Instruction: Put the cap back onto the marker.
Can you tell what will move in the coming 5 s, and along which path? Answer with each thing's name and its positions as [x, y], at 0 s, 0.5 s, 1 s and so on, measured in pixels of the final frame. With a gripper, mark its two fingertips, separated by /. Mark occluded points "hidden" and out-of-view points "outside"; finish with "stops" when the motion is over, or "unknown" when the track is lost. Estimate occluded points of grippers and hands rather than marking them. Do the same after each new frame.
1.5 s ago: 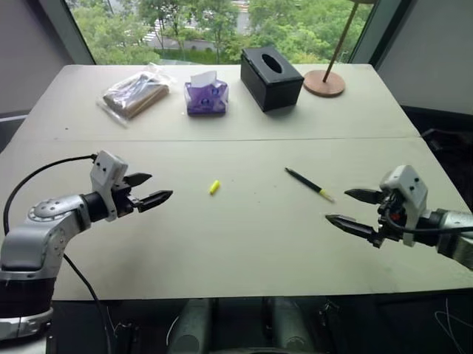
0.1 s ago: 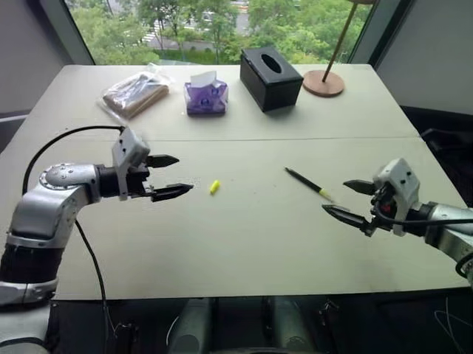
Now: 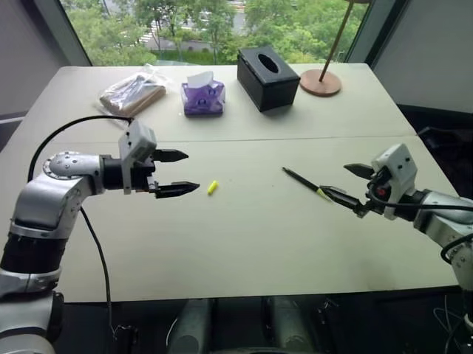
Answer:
yellow marker cap: [212, 187] [211, 188] [210, 188] [209, 188] [209, 188] [209, 188] [211, 188] [213, 187] [215, 187] [208, 183] [201, 180]
left gripper: [189, 156]/[200, 185] [193, 162]/[203, 191] [197, 168]/[206, 197] [198, 169]/[208, 197] [180, 171]/[200, 190] [186, 179]/[209, 192] [195, 182]/[213, 192] [203, 183]/[215, 189] [212, 184]/[217, 187] [203, 178]/[214, 185] [194, 173]/[212, 186]
right gripper: [344, 167]/[319, 187] [325, 169]/[308, 183] [306, 171]/[297, 179] [293, 172]/[290, 176] [294, 169]/[292, 174] [285, 176]/[283, 181] [285, 179]/[283, 185] [286, 182]/[284, 188] [287, 185]/[285, 191] [289, 183]/[286, 189] [289, 180]/[287, 186]

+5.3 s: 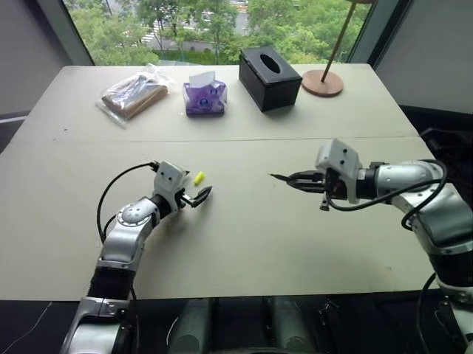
yellow marker cap: [199, 178] [200, 178] [201, 178] [199, 178] [205, 145] [236, 161] [241, 160] [247, 160] [250, 167] [252, 171] [254, 172]
black marker with yellow end: [302, 183] [299, 182] [298, 182] [299, 184] [298, 168] [290, 164] [290, 164] [289, 165] [284, 171] [282, 175] [283, 176]
left gripper: [190, 171]/[212, 187] [190, 173]/[210, 184] [193, 175]/[207, 182] [196, 176]/[202, 180] [204, 142]/[206, 149] [235, 158]/[236, 164] [241, 158]/[242, 164] [246, 157]/[248, 164] [250, 164]/[250, 171] [253, 168]/[252, 175] [254, 169]/[254, 175]
right gripper: [288, 176]/[287, 183] [287, 176]/[285, 182] [286, 176]/[284, 183] [286, 178]/[284, 184] [285, 163]/[283, 170] [277, 159]/[276, 166] [276, 160]/[275, 167] [275, 161]/[274, 167] [272, 167]/[270, 173] [269, 171]/[268, 177] [270, 172]/[269, 178]

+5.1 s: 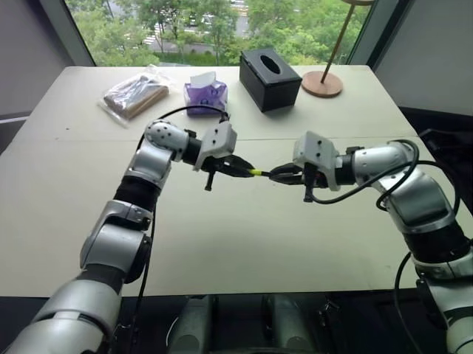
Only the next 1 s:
yellow marker cap: [254, 172] [282, 167] [310, 162]
black marker with yellow end: [283, 176] [303, 178] [323, 180]
left gripper: [254, 169]/[254, 176] [215, 163]/[227, 170] [175, 157]/[199, 165]
right gripper: [271, 172]/[269, 178] [294, 169]/[292, 174] [318, 167]/[314, 170]

